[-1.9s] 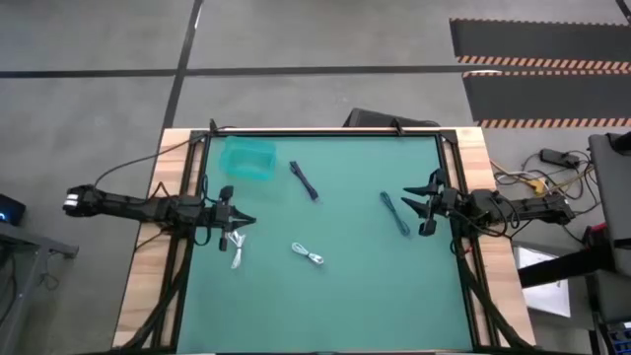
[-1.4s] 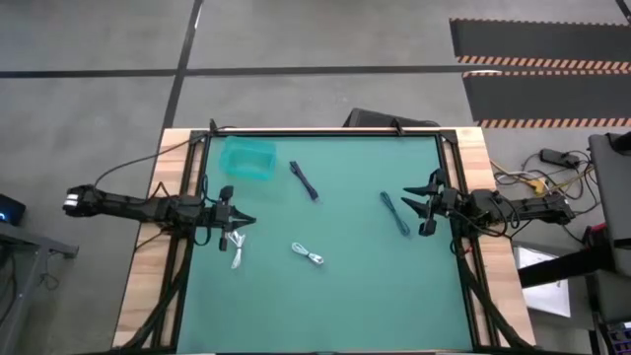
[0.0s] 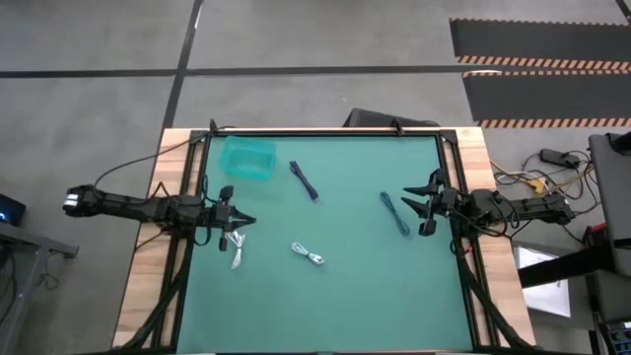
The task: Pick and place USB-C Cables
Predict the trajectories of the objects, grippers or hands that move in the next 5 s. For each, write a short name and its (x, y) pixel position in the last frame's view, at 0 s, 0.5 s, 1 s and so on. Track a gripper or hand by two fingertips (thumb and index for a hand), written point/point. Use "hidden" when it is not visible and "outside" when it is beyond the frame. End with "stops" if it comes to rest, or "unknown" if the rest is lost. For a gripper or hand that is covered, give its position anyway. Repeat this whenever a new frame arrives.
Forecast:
robot's left gripper: (256, 221)/(256, 222) (256, 221)/(256, 222) (256, 221)/(256, 222) (256, 221)/(256, 222) (257, 220)/(257, 220) (254, 212)/(254, 212) (251, 207)/(251, 208) (249, 204)/(249, 204) (246, 196)/(246, 196) (246, 192)/(246, 193) (246, 189)/(246, 190)
robot's right gripper: (400, 200)/(401, 193) (400, 200)/(401, 194) (400, 200)/(401, 194) (400, 200)/(401, 194) (400, 200)/(401, 194) (404, 194)/(405, 187) (404, 194)/(405, 187) (411, 187)/(412, 180) (408, 181)/(408, 177) (384, 184)/(385, 183) (382, 200)/(382, 200)

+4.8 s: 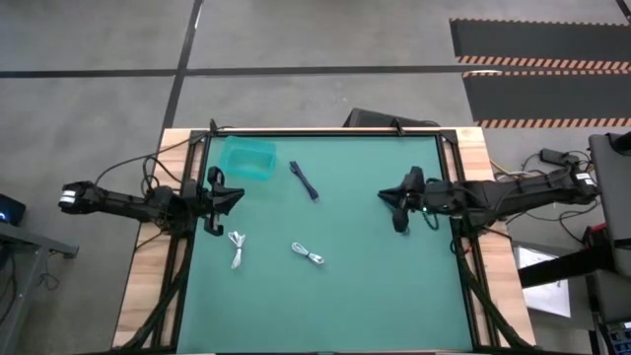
green bundled cable: (395, 214) (395, 214) (395, 214) (395, 214) (395, 214) (395, 213) (395, 210) (394, 207) (367, 193) (344, 186) (335, 189)
robot's left gripper: (246, 192)/(246, 192) (245, 184)/(246, 184) (246, 184)/(246, 185) (247, 185)/(247, 185) (246, 185)/(246, 185) (246, 185)/(246, 185) (245, 183)/(245, 184) (238, 179)/(238, 179) (239, 177)/(239, 178) (244, 178)/(244, 178) (267, 184)/(267, 185)
robot's right gripper: (380, 194)/(380, 193) (386, 213)/(386, 212) (399, 207)/(399, 207) (395, 211)/(400, 207) (387, 212)/(395, 206) (389, 214)/(394, 209) (391, 211)/(391, 211) (388, 205)/(389, 205) (360, 189)/(361, 189) (342, 186)/(342, 185) (332, 189)/(332, 189)

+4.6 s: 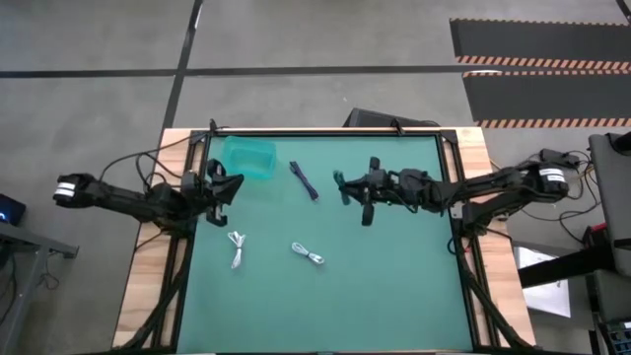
green bundled cable: (342, 187) (333, 189) (334, 189) (333, 194) (332, 196) (332, 196) (332, 197) (332, 198) (321, 197) (297, 196) (281, 190)
robot's left gripper: (248, 179)/(248, 179) (272, 185)/(272, 186) (297, 190)/(297, 191) (313, 190)/(315, 200) (326, 186)/(330, 200) (332, 182)/(336, 195) (334, 187)/(336, 191) (335, 191)/(335, 192) (328, 192)/(328, 192) (301, 194)/(302, 195) (274, 192)/(274, 192)
robot's right gripper: (339, 187)/(339, 186) (332, 189)/(332, 189) (332, 190)/(332, 190) (331, 196)/(331, 196) (330, 197)/(330, 197) (330, 197)/(330, 197) (330, 197)/(330, 197) (330, 200)/(329, 194) (335, 197)/(335, 186) (344, 194)/(344, 183) (343, 193)/(344, 182)

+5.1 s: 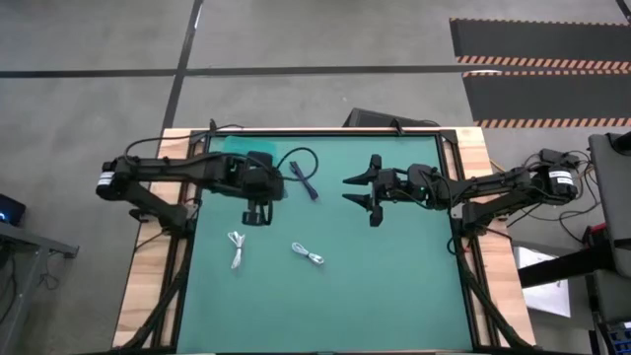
hand on the left: outside outside outside (208, 353)/(212, 348) (208, 353)/(212, 347) (208, 353)/(212, 345) (207, 353)/(212, 344) (208, 353)/(214, 342) (209, 353)/(218, 339) stops
robot's left gripper: (272, 191)/(272, 191) (267, 171)/(267, 171) (264, 153)/(264, 153) (259, 148)/(259, 148) stops

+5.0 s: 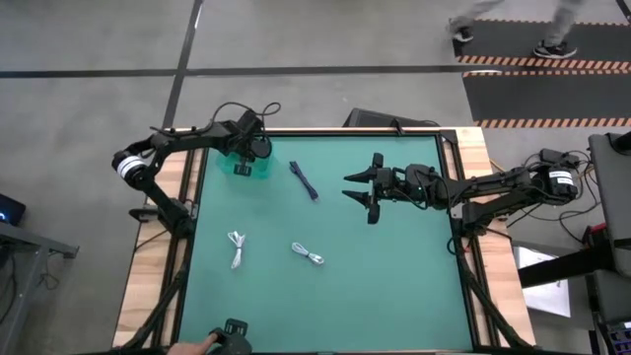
robot's left gripper: (257, 151)/(257, 153) (258, 149)/(257, 154) (260, 141)/(259, 149) (272, 152)/(277, 159) (280, 213)/(283, 221) (297, 243)/(297, 252) (306, 248)/(304, 258) (306, 248)/(304, 257) (304, 244)/(302, 253) (307, 245)/(305, 254) (307, 249)/(306, 254)

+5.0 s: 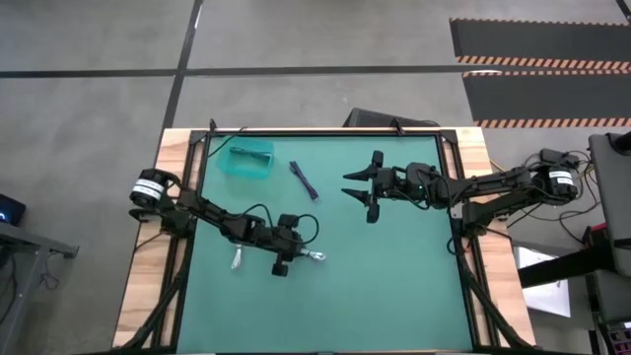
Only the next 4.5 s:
white bundled cable: (310, 253) (310, 252) (308, 248) (306, 238) (289, 212) (279, 196) hidden hidden hidden hidden
robot's left gripper: (307, 249)/(306, 254) (306, 250)/(306, 252) (305, 247)/(305, 249) (302, 235)/(302, 237) (286, 209)/(286, 211) (265, 191)/(265, 193) (245, 175)/(245, 176) (235, 158)/(235, 159) (236, 144)/(236, 145) (250, 150)/(250, 151)

